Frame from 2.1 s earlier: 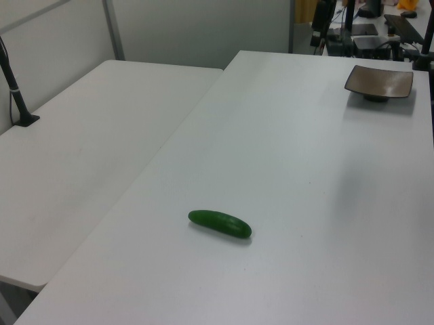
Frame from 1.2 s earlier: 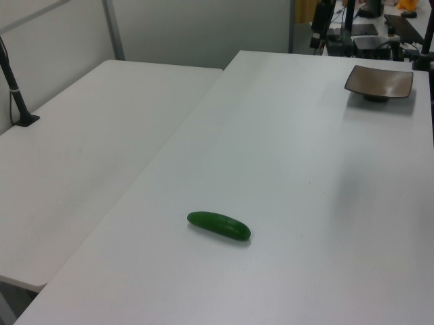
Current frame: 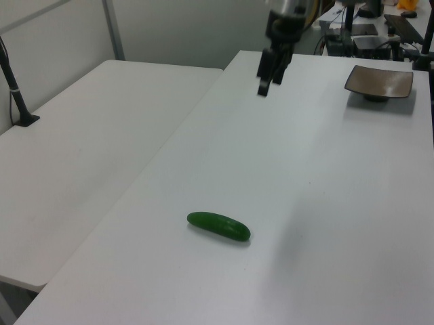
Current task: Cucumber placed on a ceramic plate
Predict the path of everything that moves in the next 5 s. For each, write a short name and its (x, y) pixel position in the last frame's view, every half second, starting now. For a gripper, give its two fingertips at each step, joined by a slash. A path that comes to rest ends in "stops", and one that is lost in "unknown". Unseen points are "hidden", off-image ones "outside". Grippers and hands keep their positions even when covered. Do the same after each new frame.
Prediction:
green cucumber: (220, 225) (220, 225) (220, 225) (220, 225) (220, 225) (218, 227) (217, 223) (217, 198) (231, 146) (265, 94) (309, 54)
gripper: (276, 86)/(262, 96) (249, 132)/(233, 144) (237, 174)/(222, 191) (229, 202)/(215, 221) (227, 212)/(214, 234) (224, 222)/(216, 236) (222, 222)/(216, 234) (216, 199)/(208, 209) (234, 145)/(225, 153) (270, 94)/(262, 100) (316, 49)/(312, 54)

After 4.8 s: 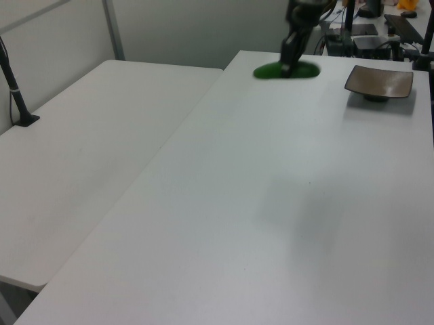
green cucumber: (287, 70) (330, 38) (351, 40) (364, 53) (380, 64) (382, 71) (381, 80) (380, 83) stops
gripper: (294, 69)/(288, 75) (335, 39)/(332, 43) (360, 36)/(358, 40) (365, 55)/(363, 61) (386, 63)/(385, 69) (384, 73)/(382, 79) (383, 68)/(381, 77) (375, 38)/(373, 48) (362, 11)/(357, 19) (349, 13)/(340, 20) (335, 28)/(328, 36)

